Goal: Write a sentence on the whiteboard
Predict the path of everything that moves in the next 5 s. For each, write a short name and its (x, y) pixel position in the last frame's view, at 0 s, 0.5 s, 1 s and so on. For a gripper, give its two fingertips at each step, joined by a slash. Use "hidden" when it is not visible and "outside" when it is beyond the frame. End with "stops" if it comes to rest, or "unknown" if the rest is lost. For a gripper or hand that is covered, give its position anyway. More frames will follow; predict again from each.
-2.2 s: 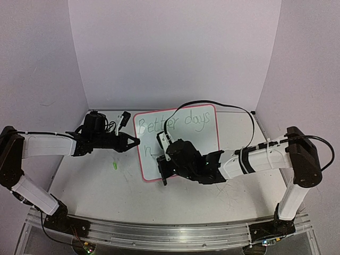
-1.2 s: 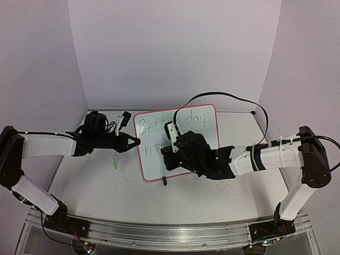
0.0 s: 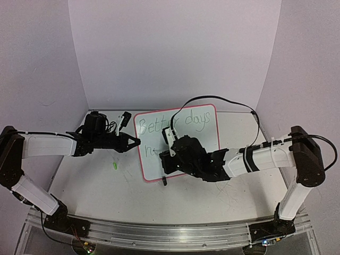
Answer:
white marker pen: (164, 156) (165, 155) (163, 152) (164, 156) (167, 158) (170, 152) (171, 152) (170, 153) (170, 156) (169, 158) (171, 155)
robot's right gripper: (162, 155)/(163, 154) (163, 153)/(165, 152) (161, 150)/(163, 149) (161, 155)/(163, 155) (166, 156)/(167, 155) (169, 150)/(170, 150) (169, 150)/(171, 150) (166, 150)/(168, 150) (166, 155)/(168, 155) (167, 156)/(168, 156) (169, 154)/(170, 153)

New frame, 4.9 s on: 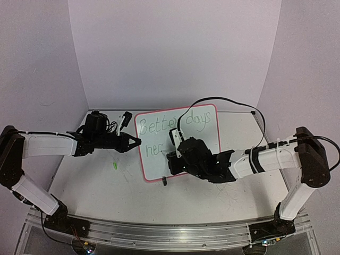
white marker pen: (171, 157) (171, 150) (172, 153) (176, 157) (175, 151) (174, 150) (174, 153) (175, 160) (173, 157) (174, 155) (181, 150)
robot's right gripper: (169, 155)/(170, 155) (169, 148)/(170, 148) (169, 153)/(170, 152) (174, 154)/(176, 154) (173, 149)/(174, 149) (171, 148)/(173, 147) (171, 149)/(173, 148) (172, 158)/(174, 158) (171, 155)/(172, 155) (171, 153)/(172, 152) (177, 148)/(178, 148)

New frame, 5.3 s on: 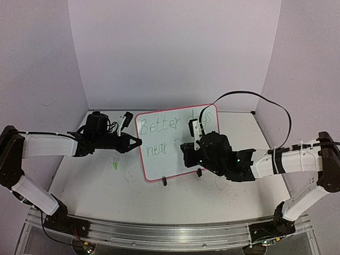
white marker pen: (184, 148) (183, 151) (182, 153) (180, 156) (179, 157) (187, 149) (201, 136) (211, 134) (213, 136) (208, 141) (187, 147)
robot's left gripper: (140, 142)/(141, 143) (140, 142)/(141, 143) (140, 142)/(141, 143) (140, 142)/(141, 143) (140, 142)/(141, 143) (140, 143)/(140, 143) (130, 139)/(137, 142) (104, 149)/(118, 148) (108, 166)/(117, 166) (114, 165)/(116, 165) (124, 143)/(125, 142)
robot's right gripper: (182, 146)/(184, 146) (180, 150)/(182, 149) (179, 152)/(180, 152) (178, 155)/(179, 154) (176, 154)/(177, 154) (176, 153)/(177, 152) (199, 133)/(201, 133) (211, 132)/(212, 131) (212, 137)/(213, 136) (206, 141)/(208, 141) (180, 148)/(181, 147)

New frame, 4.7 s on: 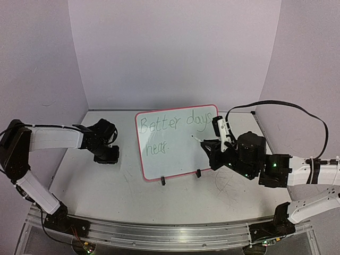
white marker pen: (205, 143) (176, 150) (156, 151) (150, 147) (148, 146) (146, 146) (146, 146) (146, 146) (147, 145) (144, 145) (139, 138)
green marker cap: hidden hidden (126, 141) (125, 142) (124, 141) (123, 140) (123, 140) (123, 141) (124, 141) (123, 140) (119, 133)
robot's left gripper: (114, 161)/(116, 161) (127, 139)/(127, 139) (127, 140)/(127, 140) (126, 139)/(126, 139) (126, 139)/(125, 139) (125, 138)/(124, 138) (125, 138)/(124, 138) (125, 138)/(125, 138) (125, 139)/(125, 139) (125, 138)/(124, 138) (123, 134)/(123, 134)
robot's right gripper: (202, 144)/(204, 143) (172, 151)/(173, 149) (157, 154)/(157, 152) (152, 150)/(153, 148) (150, 149)/(151, 147) (148, 148)/(149, 146) (149, 148)/(149, 146) (149, 147)/(149, 146) (150, 146)/(151, 145) (144, 148)/(145, 146) (133, 141)/(134, 140)

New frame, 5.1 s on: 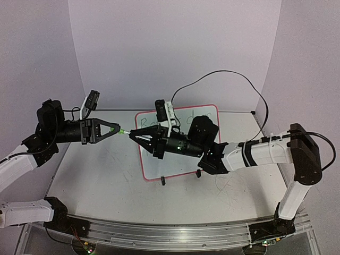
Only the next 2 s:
white marker pen: (137, 135) (133, 121) (140, 160) (128, 185) (124, 191)
green marker cap: (117, 130) (113, 114) (123, 151) (119, 174) (122, 179)
robot's left gripper: (121, 129)/(121, 130) (117, 112)/(117, 113) (122, 150)/(123, 150) (118, 174)/(120, 173) (123, 182)/(125, 180)
robot's right gripper: (130, 136)/(130, 135) (126, 121)/(126, 120) (165, 156)/(176, 144) (193, 140)/(211, 128) (197, 140)/(216, 128)

